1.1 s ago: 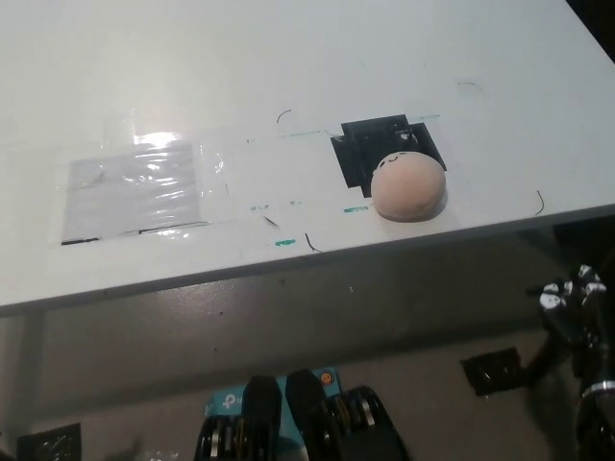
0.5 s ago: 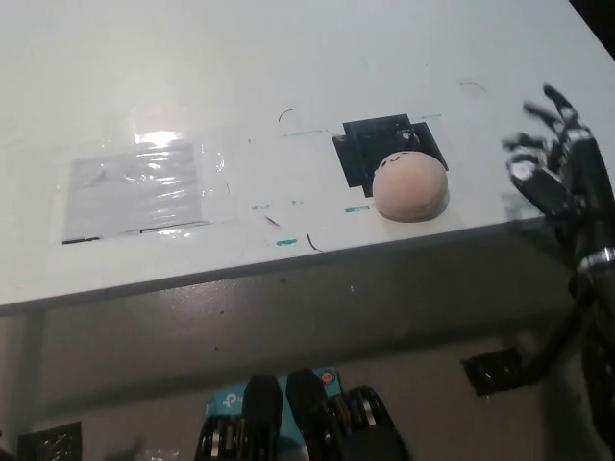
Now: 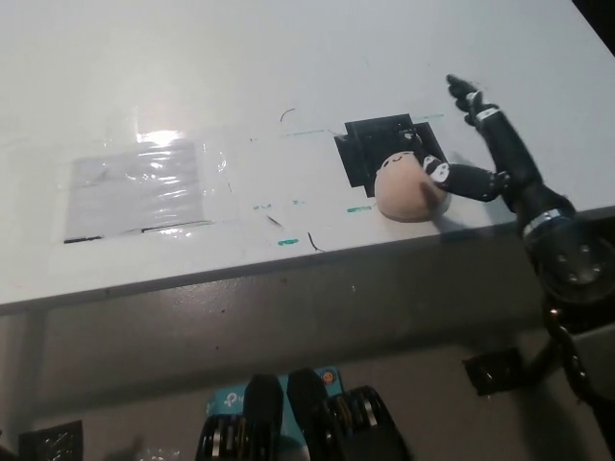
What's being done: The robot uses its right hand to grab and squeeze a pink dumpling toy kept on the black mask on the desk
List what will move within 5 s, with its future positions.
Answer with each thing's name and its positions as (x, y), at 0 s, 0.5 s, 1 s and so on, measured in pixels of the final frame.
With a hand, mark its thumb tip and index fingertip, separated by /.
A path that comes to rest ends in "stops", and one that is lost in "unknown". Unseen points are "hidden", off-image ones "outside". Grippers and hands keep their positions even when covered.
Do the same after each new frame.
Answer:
pink dumpling toy: (410, 186) (410, 186) (406, 183) (384, 193) (391, 183) (402, 171) (404, 169) (409, 162) (412, 153) (406, 148) (406, 148)
right robot hand: (414, 139)/(449, 77) (388, 201)/(404, 134) (377, 190)/(402, 134) (360, 181)/(389, 155) (368, 169)/(395, 146) (379, 158)/(404, 134) (380, 158)/(404, 123) (390, 165)/(403, 113) (398, 158)/(406, 102) (397, 143)/(408, 79) (446, 124)/(458, 57)

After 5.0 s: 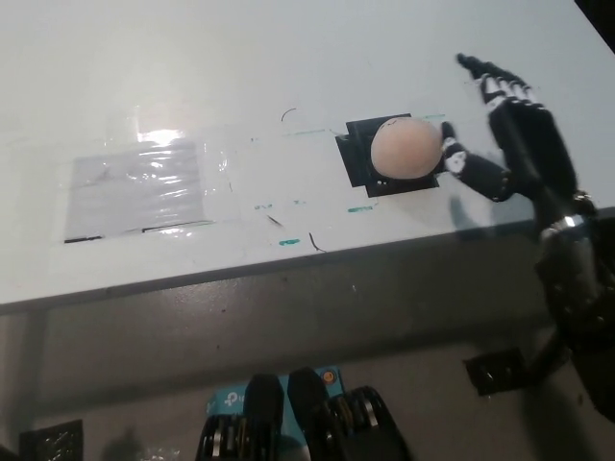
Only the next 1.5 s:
right robot hand: (446, 124)/(458, 57) (527, 195)/(532, 149) (547, 274)/(540, 246) (557, 293)/(530, 283)

